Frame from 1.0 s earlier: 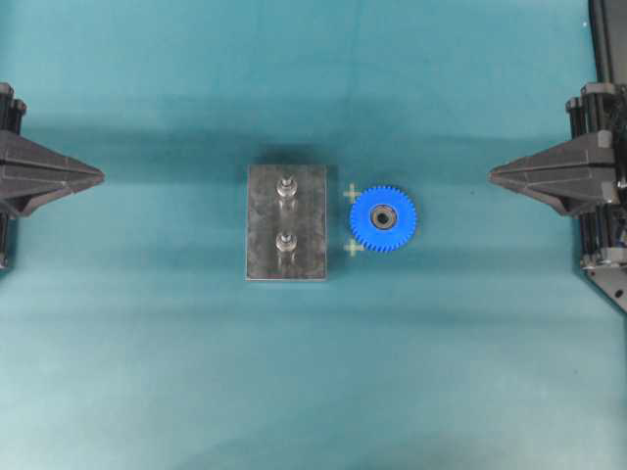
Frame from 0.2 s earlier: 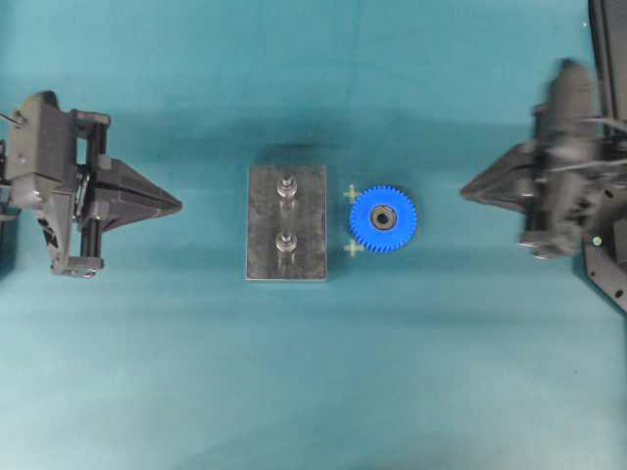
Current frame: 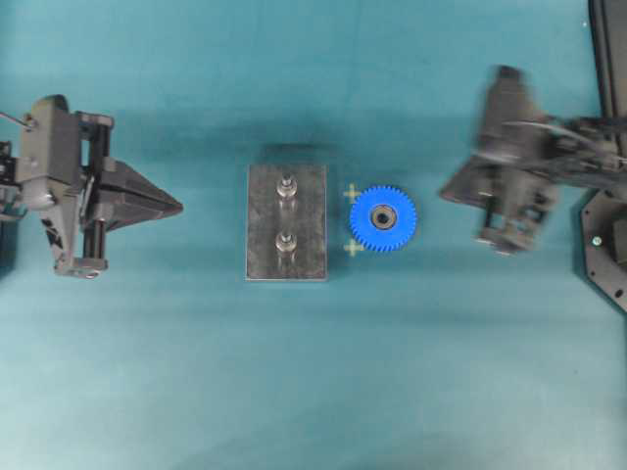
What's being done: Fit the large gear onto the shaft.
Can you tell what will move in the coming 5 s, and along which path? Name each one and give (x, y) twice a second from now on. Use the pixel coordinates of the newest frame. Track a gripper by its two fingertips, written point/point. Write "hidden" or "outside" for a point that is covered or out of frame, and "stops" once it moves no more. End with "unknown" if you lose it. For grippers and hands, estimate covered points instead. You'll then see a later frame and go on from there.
large blue gear: (383, 218) (383, 218) (383, 218) (383, 218) (380, 216) (366, 204) (322, 183) (291, 175) (288, 176) stops
right gripper: (439, 192)/(439, 196) (400, 189)/(397, 199) (388, 203)/(380, 222) (387, 205)/(379, 224) (384, 205)/(376, 224) (370, 193)/(363, 213) (326, 173)/(319, 193) (295, 165)/(288, 185) (291, 166)/(285, 186) stops

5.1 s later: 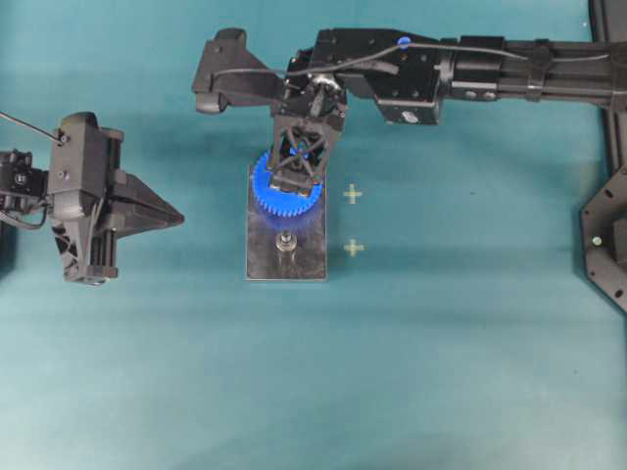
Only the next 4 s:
right gripper: (290, 169)/(284, 189) (290, 165)/(284, 185) (273, 172)/(268, 193) (280, 169)/(274, 189) (294, 172)/(287, 193) (300, 176)/(292, 198) (297, 169)/(288, 193) (337, 162)/(328, 198) (377, 154)/(369, 203)

